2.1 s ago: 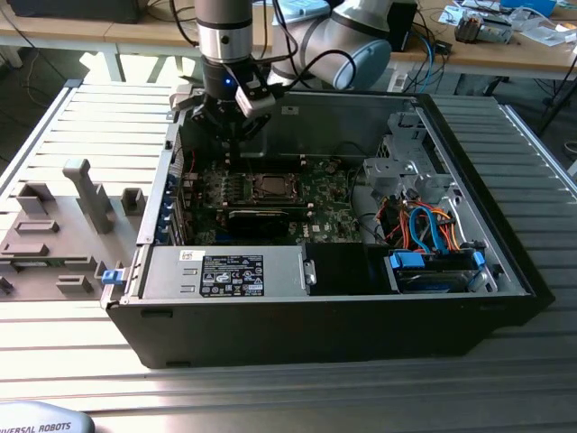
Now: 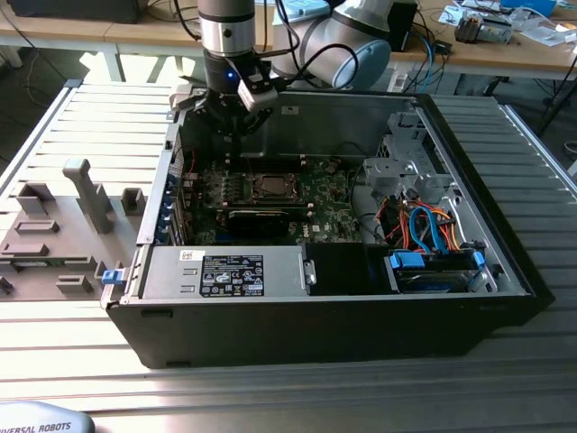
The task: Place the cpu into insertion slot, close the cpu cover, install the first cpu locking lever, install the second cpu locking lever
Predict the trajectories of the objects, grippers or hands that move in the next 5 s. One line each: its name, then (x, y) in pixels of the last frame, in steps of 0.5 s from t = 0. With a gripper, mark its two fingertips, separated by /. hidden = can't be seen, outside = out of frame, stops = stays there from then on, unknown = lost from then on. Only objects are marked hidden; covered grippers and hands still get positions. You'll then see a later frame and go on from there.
metal cpu locking lever: (248, 162) (250, 162) (252, 161) (254, 161) (258, 162) (265, 164) (270, 166) stops
gripper: (237, 154)/(237, 154) (241, 154)/(241, 154) (244, 153)/(244, 154) (248, 154)/(247, 154) (253, 154)/(252, 154) (256, 154)/(256, 154) (258, 154)/(258, 154) stops

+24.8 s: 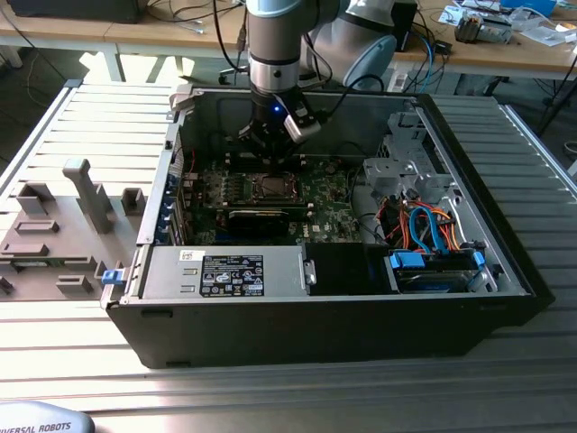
gripper: (273, 173)/(273, 173) (275, 174)/(275, 174) (277, 174)/(276, 174) (279, 174)/(279, 174) (283, 175)/(283, 175) (284, 174)/(283, 174) (284, 171)/(284, 171) (284, 172)/(284, 172) (284, 175)/(284, 175) stops

